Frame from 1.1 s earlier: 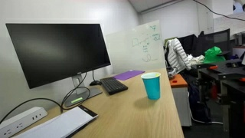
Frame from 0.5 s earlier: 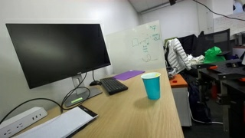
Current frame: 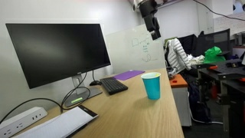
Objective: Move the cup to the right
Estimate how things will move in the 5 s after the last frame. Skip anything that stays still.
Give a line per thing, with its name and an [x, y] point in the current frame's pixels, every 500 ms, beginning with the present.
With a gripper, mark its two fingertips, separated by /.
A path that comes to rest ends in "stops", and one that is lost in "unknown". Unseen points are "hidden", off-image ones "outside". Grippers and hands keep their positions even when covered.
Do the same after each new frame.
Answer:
teal paper cup: [152, 86] [152, 86] [152, 86] [152, 86] [152, 86] [152, 85] [150, 83] [145, 79] [143, 74] [144, 72] [144, 75]
gripper: [158, 38]/[155, 40] [154, 56]/[150, 60] [154, 59]/[150, 63] [155, 64]/[151, 68] [157, 73]/[154, 77] [156, 81]/[155, 83] [152, 81]/[152, 82] [149, 76]/[148, 77] [147, 71]/[147, 72] [150, 70]/[149, 70] [149, 73]/[148, 73]

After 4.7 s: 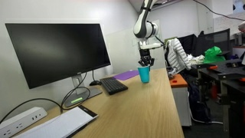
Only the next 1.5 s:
gripper: [149, 72]/[149, 72] [149, 73]/[148, 73] [148, 70]/[142, 71] [147, 58]/[138, 59]

